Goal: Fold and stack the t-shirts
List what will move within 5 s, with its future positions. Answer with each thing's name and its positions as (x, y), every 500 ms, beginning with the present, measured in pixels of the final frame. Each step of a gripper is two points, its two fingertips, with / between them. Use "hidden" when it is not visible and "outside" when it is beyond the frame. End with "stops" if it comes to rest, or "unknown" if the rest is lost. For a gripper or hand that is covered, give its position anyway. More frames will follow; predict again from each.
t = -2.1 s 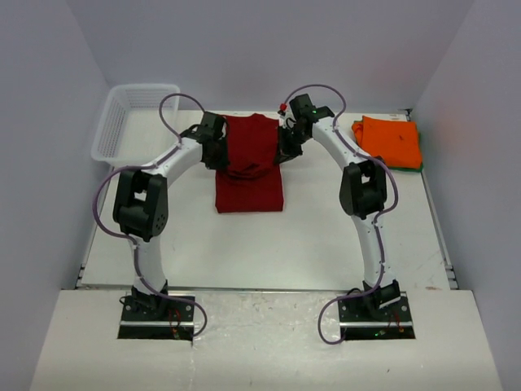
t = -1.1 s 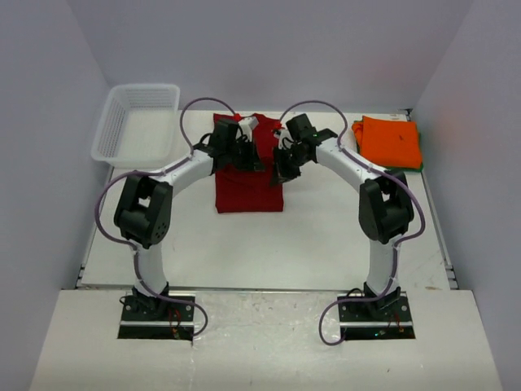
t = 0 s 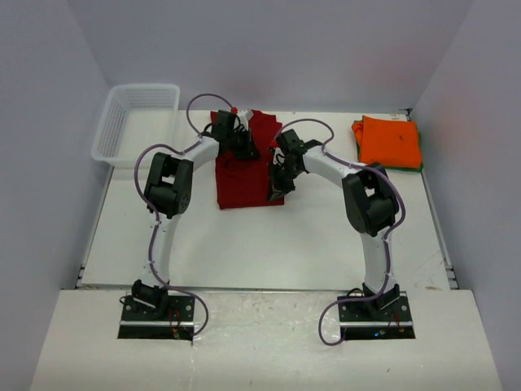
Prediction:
dark red t-shirt: (248, 160) (249, 158) (249, 158) (250, 156) (252, 153) (254, 150) (254, 150) (255, 150) (260, 160) (269, 185) (269, 195)
robot's left gripper: (260, 156)/(260, 156) (255, 143)/(255, 143) (229, 147)/(229, 147) (228, 165)/(228, 165) (233, 162)/(233, 162) (235, 160)/(235, 160) (243, 148)/(243, 148) (257, 172)/(257, 172) (265, 186)/(265, 186) (273, 223)/(273, 223) (273, 230)/(273, 230)
robot's right gripper: (268, 201)/(268, 201) (275, 196)/(275, 196) (282, 188)/(282, 188) (284, 185)/(284, 185) (284, 187)/(284, 187) (280, 184)/(280, 184) (281, 183)/(281, 183) (289, 175)/(289, 175) (294, 179)/(294, 179) (302, 205)/(302, 205) (301, 241)/(312, 244)

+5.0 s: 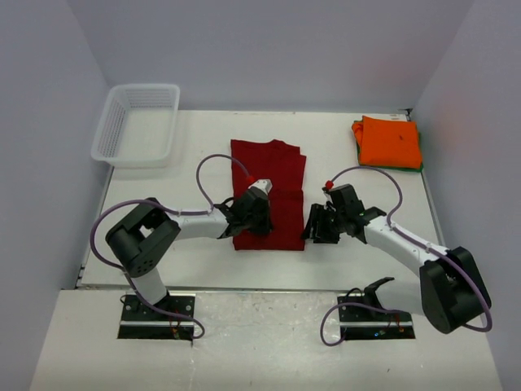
dark red t-shirt: (269, 195) (270, 196) (271, 197) (273, 198) (268, 201) (263, 204) stops
robot's left gripper: (272, 229)/(272, 229) (275, 230)/(275, 230) (276, 231)/(276, 231) (277, 231)/(277, 231) (258, 234)/(271, 235) (227, 246)/(249, 247) (225, 267)/(240, 266) (228, 268)/(239, 267) (232, 263)/(242, 261) (236, 263)/(243, 262) (242, 263)/(242, 263)
robot's right gripper: (301, 238)/(312, 241) (301, 244)/(308, 247) (295, 248)/(302, 250) (303, 251)/(303, 251) (301, 251)/(301, 251) (298, 255)/(298, 255) stops

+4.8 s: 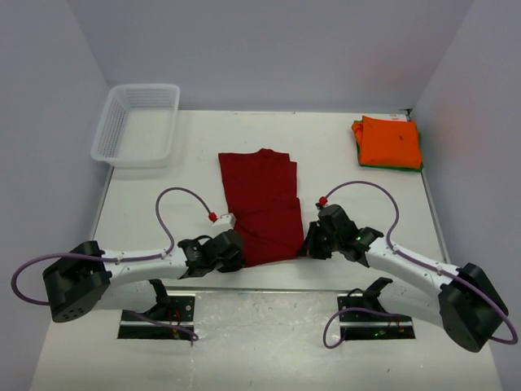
dark red t-shirt: (263, 207) (263, 212) (259, 223) (256, 226) (253, 215) (251, 205) (249, 198) stops
robot's left gripper: (243, 263)/(243, 263) (239, 267)/(239, 267) (239, 283)/(239, 283) (239, 276)/(239, 276) (225, 219)/(225, 219) (214, 192)/(214, 192) (208, 166)/(225, 165) (222, 153)/(226, 153) (228, 173)/(228, 173) (222, 180)/(222, 180) (223, 179)/(223, 179)
robot's right gripper: (298, 255)/(298, 255) (299, 260)/(299, 260) (300, 266)/(300, 266) (302, 259)/(302, 259) (285, 211)/(285, 211) (276, 181)/(276, 181) (264, 165)/(274, 165) (283, 168)/(283, 167) (269, 189)/(269, 189) (272, 211)/(272, 211) (265, 189)/(285, 190)

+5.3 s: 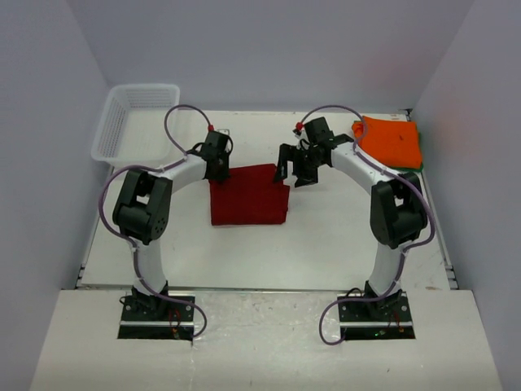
dark red t-shirt: (248, 195) (248, 195) (248, 194) (246, 195) (252, 188) (267, 176) (300, 157) (325, 145) (344, 137) (349, 134) (358, 125)
robot's left gripper: (223, 177)/(223, 177) (224, 177)/(224, 177) (225, 176)/(225, 176) (225, 176)/(225, 176) (227, 176)/(227, 176) (239, 166)/(239, 166) (244, 175)/(244, 175) (242, 183)/(242, 183) (244, 184)/(244, 184) (245, 189)/(245, 189) (246, 190)/(246, 190)
robot's right gripper: (273, 182)/(293, 186) (274, 200)/(292, 206) (263, 199)/(278, 207) (268, 206)/(269, 207) (272, 197)/(273, 198) (291, 181)/(292, 181) (322, 154)/(323, 154) (346, 141)/(347, 141) (365, 126)/(366, 126) (368, 125)/(369, 125) (381, 116)/(382, 116)

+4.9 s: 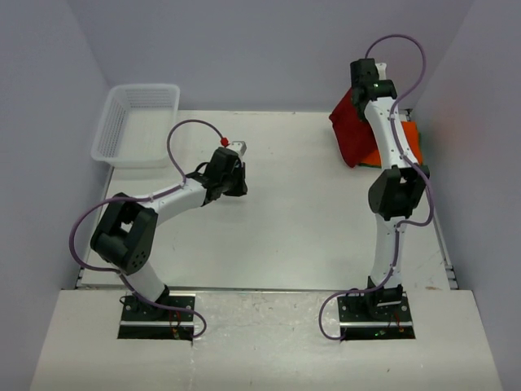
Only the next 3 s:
dark red t-shirt: (357, 128) (361, 117) (371, 124) (381, 134) (383, 139) stops
robot's left gripper: (246, 189)/(246, 189) (247, 190)/(247, 190) (248, 190)/(248, 190) (252, 194)/(252, 194) (252, 201)/(252, 201) stops
robot's right gripper: (378, 119)/(379, 119) (386, 110)/(388, 111) (397, 117)/(398, 117) (410, 131)/(411, 131) (410, 141)/(411, 141) (403, 134)/(429, 140) (368, 118)/(396, 123)

